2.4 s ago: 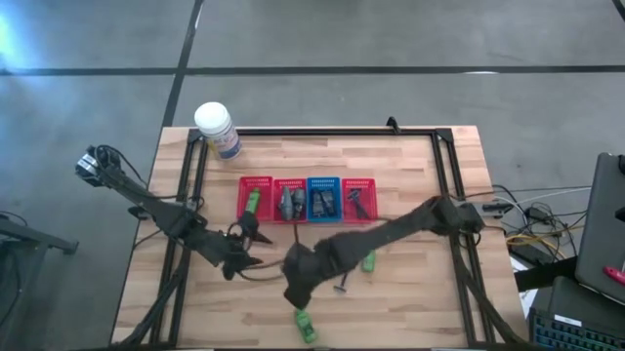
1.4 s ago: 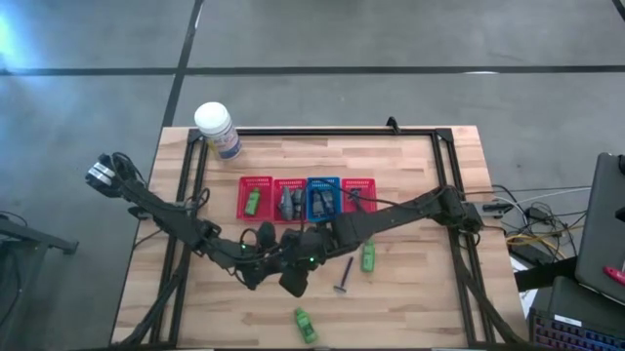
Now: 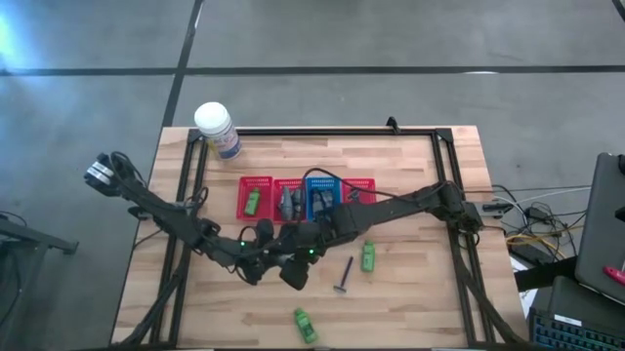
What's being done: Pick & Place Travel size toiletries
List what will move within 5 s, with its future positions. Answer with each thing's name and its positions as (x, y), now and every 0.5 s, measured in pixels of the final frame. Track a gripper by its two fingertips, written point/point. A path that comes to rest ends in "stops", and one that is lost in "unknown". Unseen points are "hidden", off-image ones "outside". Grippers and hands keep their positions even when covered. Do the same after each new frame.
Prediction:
robot's left gripper: (293, 253)/(290, 261) (293, 252)/(289, 265) (293, 255)/(289, 267) (294, 264)/(290, 274) (297, 260)/(293, 271) (300, 261)/(295, 272) (300, 258)/(296, 268) (296, 246)/(292, 258) (289, 239)/(285, 252) (282, 247)/(278, 260) (283, 245)/(279, 258)
robot's right gripper: (285, 267)/(291, 257) (287, 267)/(293, 257) (292, 271)/(297, 260) (293, 275)/(296, 263) (295, 279)/(297, 267) (295, 282)/(297, 271) (295, 282)/(297, 271) (295, 281)/(297, 270) (299, 280)/(301, 268) (296, 270)/(299, 259) (290, 262)/(293, 252)

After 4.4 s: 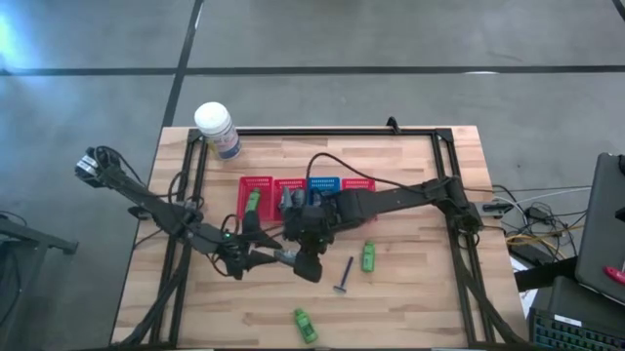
gray toiletry bottle: (287, 257) (285, 254) (283, 251) (282, 250) (280, 250) (279, 251) (279, 251) (280, 243) (281, 236) (284, 225) (282, 195)
robot's left gripper: (282, 247)/(277, 260) (283, 245)/(279, 258) (282, 247)/(280, 256) (282, 247)/(279, 256) (282, 244)/(279, 256) (282, 244)/(279, 255) (282, 246)/(280, 253) (283, 243)/(281, 250) (284, 234)/(283, 241) (283, 221)/(282, 228) (273, 196)/(275, 203)
robot's right gripper: (297, 272)/(300, 261) (290, 263)/(294, 253) (287, 261)/(290, 251) (287, 262)/(290, 252) (288, 263)/(291, 253) (288, 263)/(291, 253) (288, 264)/(291, 253) (288, 260)/(292, 249) (287, 246)/(292, 233) (294, 240)/(303, 222) (335, 188)/(358, 175)

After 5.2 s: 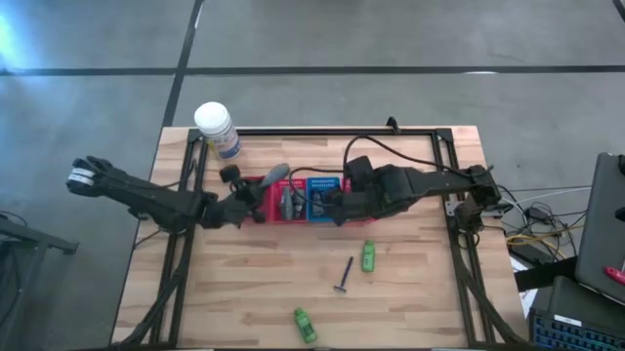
gray toiletry bottle: (274, 175) (270, 188) (283, 199) (283, 199) (286, 201) stops
dark disposable razor: (345, 276) (345, 276) (345, 276) (345, 276) (345, 276) (345, 276) (345, 276) (344, 276) (345, 266) (364, 219) (370, 201)
robot's left gripper: (265, 178)/(269, 184) (263, 190)/(268, 195) (275, 201)/(281, 206) (278, 200)/(285, 206) (278, 198)/(287, 207) (271, 187)/(279, 199) (258, 188)/(265, 201) (252, 184)/(258, 198) (250, 183)/(256, 197) (253, 183)/(259, 197) (255, 183)/(261, 196)
robot's right gripper: (337, 186)/(361, 177) (341, 188)/(363, 183) (343, 188)/(361, 183) (344, 188)/(360, 183) (343, 188)/(360, 183) (346, 227)/(365, 216) (338, 272)/(356, 271) (337, 279)/(353, 281) (340, 281)/(342, 281) (364, 231)/(365, 231) (373, 205)/(374, 205)

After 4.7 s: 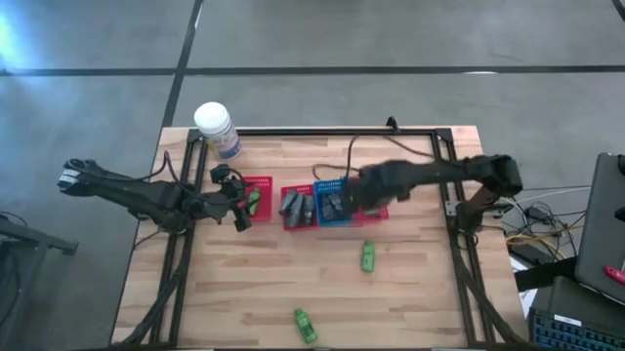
small green bottle: (368, 256) (368, 256) (368, 256) hidden hidden (316, 228) (317, 236) (317, 239) (316, 238) (314, 232) (299, 214)
robot's left gripper: (255, 183)/(261, 197) (254, 181)/(261, 194) (254, 181)/(260, 195) (256, 186)/(261, 201) (257, 189)/(260, 204) (278, 218)/(275, 230) (304, 221)/(300, 232) (318, 228)/(313, 239) (319, 232)/(316, 238) (316, 223)/(314, 228) (311, 212)/(310, 218)
robot's right gripper: (369, 205)/(370, 205) (369, 202)/(373, 200) (364, 232)/(380, 229) (358, 264)/(378, 263) (356, 258)/(362, 256) (321, 244)/(324, 240) (322, 250)/(325, 245) (324, 254)/(327, 249) (325, 255)/(327, 250) (322, 251)/(327, 244) (321, 239)/(328, 228)

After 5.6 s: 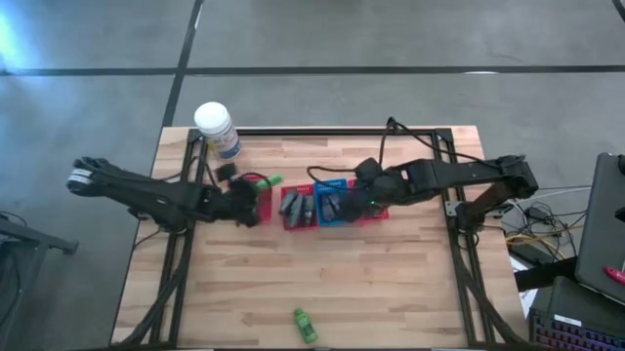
small green bottle: (269, 182) (255, 195) (262, 200) (265, 202) stops
small green bottle: (305, 326) (305, 326) (305, 326) (305, 326) (305, 326) (305, 326) (305, 326) (291, 278) (269, 221) (254, 194) (256, 196)
robot's left gripper: (261, 182)/(263, 188) (251, 208)/(255, 209) (249, 206)/(257, 206) (258, 218)/(264, 230) (289, 281)/(280, 297) (309, 321)/(294, 329) (315, 323)/(301, 331) (307, 310)/(300, 315) (261, 221)/(267, 223) (248, 194)/(256, 194) (256, 194)/(264, 199)
robot's right gripper: (343, 200)/(363, 188) (341, 197)/(362, 187) (324, 252)/(341, 238) (311, 294)/(330, 284) (360, 264)/(381, 253) (377, 258)/(396, 246) (380, 264)/(397, 249) (382, 264)/(399, 249) (381, 253)/(399, 238) (380, 250)/(397, 237) (362, 234)/(379, 220)

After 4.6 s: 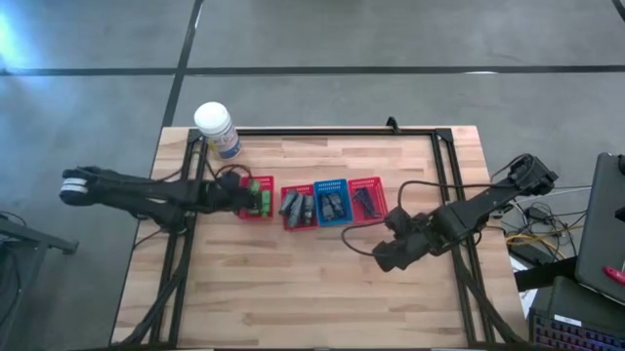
robot's left gripper: (249, 195)/(257, 196) (261, 183)/(268, 191) (251, 177)/(253, 188) (233, 153)/(237, 161) (199, 121)/(207, 125) (147, 122)/(158, 123) (183, 131)/(191, 132) (180, 136)/(187, 135) stops
robot's right gripper: (378, 251)/(396, 238) (356, 224)/(372, 208) (327, 171)/(341, 160) (334, 147)/(345, 123) (332, 146)/(346, 125) (331, 145)/(346, 126) (331, 146)/(346, 127) (331, 146)/(346, 127) (331, 146)/(346, 127) (358, 126)/(373, 110) (408, 113)/(421, 97)

